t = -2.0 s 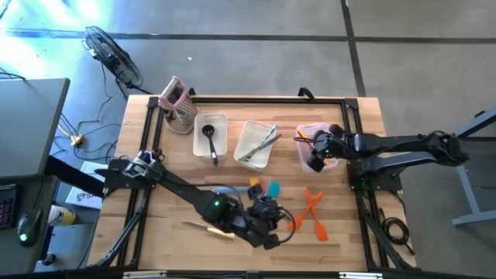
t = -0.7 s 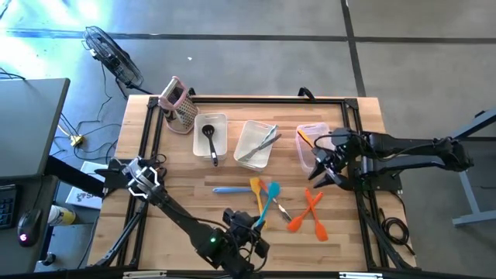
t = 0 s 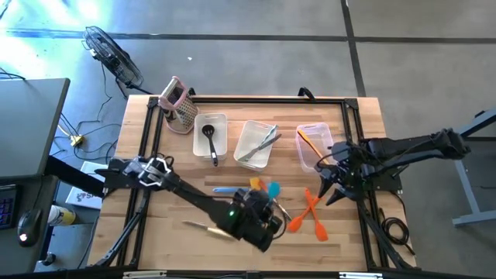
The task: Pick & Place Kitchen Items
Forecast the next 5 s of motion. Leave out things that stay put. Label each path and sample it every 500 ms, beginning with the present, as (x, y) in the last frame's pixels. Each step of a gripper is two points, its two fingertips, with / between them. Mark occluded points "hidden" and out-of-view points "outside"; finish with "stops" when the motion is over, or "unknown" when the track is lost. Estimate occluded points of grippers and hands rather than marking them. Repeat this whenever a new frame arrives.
robot's right gripper: (326, 205)/(319, 199) (327, 208)/(320, 202) (325, 208)/(318, 202) (318, 202)/(312, 195) (311, 197)/(307, 189) (312, 202)/(309, 194) (323, 217)/(318, 208) (333, 232)/(328, 223) (333, 242)/(327, 233) stops

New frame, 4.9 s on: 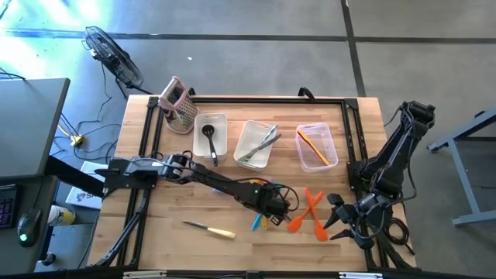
teal silicone spatula: (267, 205) (267, 204) (265, 194) (259, 185) (233, 176) (209, 170) (195, 174) (181, 177) (186, 185) (201, 191) (221, 191)
robot's left gripper: (266, 204)/(269, 207) (267, 205)/(268, 205) (271, 200)/(272, 200) (264, 186)/(264, 186) (241, 173)/(241, 174) (208, 162)/(208, 163) (181, 162)/(181, 162) (186, 181)/(186, 181) (198, 194)/(198, 194) (211, 199)/(211, 199) (232, 197)/(232, 198)
robot's right gripper: (331, 240)/(325, 231) (328, 238)/(323, 228) (326, 234)/(321, 224) (317, 229)/(312, 218) (290, 221)/(288, 209) (271, 213)/(271, 202) (251, 207)/(252, 196) (245, 206)/(246, 196) stops

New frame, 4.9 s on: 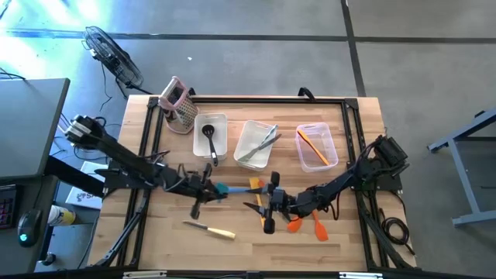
teal silicone spatula: (219, 191) (233, 195) (240, 195) (241, 194) (242, 193) (243, 193) (245, 194) (248, 193) (261, 185) (273, 177) (280, 167)
robot's left gripper: (228, 196)/(227, 197) (245, 204)/(244, 204) (249, 203)/(249, 204) (249, 200)/(249, 200) (250, 198)/(250, 199) (250, 197)/(250, 197) (251, 197)/(251, 200) (251, 197)/(251, 200) (248, 204)/(247, 207) (244, 214)/(243, 217) (244, 214)/(243, 217)
robot's right gripper: (245, 204)/(246, 193) (245, 206)/(247, 195) (245, 206)/(247, 195) (243, 206)/(243, 195) (240, 203)/(240, 192) (238, 195)/(238, 194) (238, 199)/(238, 198) (244, 196)/(243, 196) (249, 186)/(249, 185) (265, 169)/(265, 168) (278, 159)/(278, 159)

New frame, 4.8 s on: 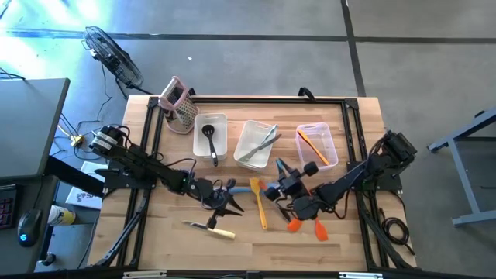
teal silicone spatula: (281, 172) (280, 159) (280, 145) (301, 131) (317, 131) (321, 137) (322, 141) (323, 143) (323, 144) (323, 146) (319, 142)
robot's left gripper: (244, 214)/(242, 217) (248, 208)/(246, 211) (254, 185)/(253, 188) (254, 169)/(254, 172) (255, 167)/(254, 170) (255, 165)/(255, 168) (255, 169)/(255, 172) (253, 182)/(253, 184) (251, 191)/(251, 193) (252, 186)/(252, 188) (253, 184)/(253, 187)
robot's right gripper: (278, 160)/(278, 160) (278, 153)/(278, 153) (279, 138)/(280, 137) (300, 121)/(301, 121) (316, 122)/(316, 121) (318, 129)/(318, 129) (319, 136)/(319, 136) (318, 139)/(318, 138) (316, 150)/(317, 150) (317, 148)/(318, 148) (322, 136)/(322, 136)

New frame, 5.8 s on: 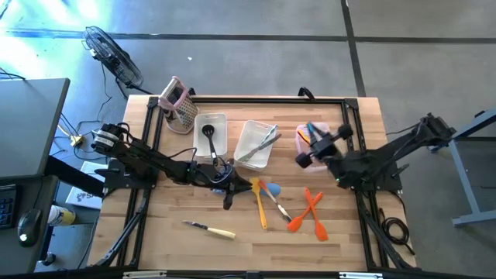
teal silicone spatula: (312, 134) (296, 150) (305, 146) (310, 143) (309, 145) (311, 145) (312, 144) (314, 143) (314, 144) stops
robot's right gripper: (307, 125)/(308, 125) (282, 151)/(282, 151) (297, 141)/(298, 141) (306, 142)/(307, 142) (305, 148)/(306, 147) (305, 147)/(305, 146) (309, 148)/(309, 148) (307, 139)/(307, 139) (307, 143)/(307, 143) (310, 147)/(311, 147) (310, 148)/(311, 145)

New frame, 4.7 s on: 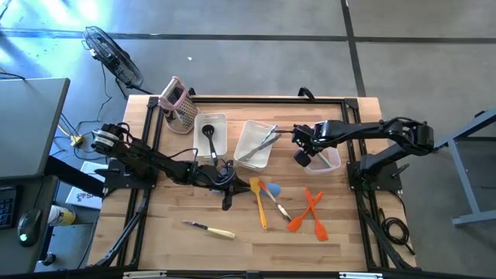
robot's left gripper: (251, 188)/(251, 191) (251, 188)/(251, 190) (251, 188)/(251, 190) (251, 188)/(251, 190) (250, 190)/(250, 192) (246, 204)/(245, 207) (238, 221)/(238, 224) (234, 227)/(234, 230) stops
robot's right gripper: (310, 148)/(311, 146) (311, 148)/(312, 146) (316, 147)/(318, 145) (316, 141)/(318, 139) (306, 159)/(308, 156) (305, 194)/(307, 191) (310, 215)/(313, 212) (316, 220)/(318, 218) stops

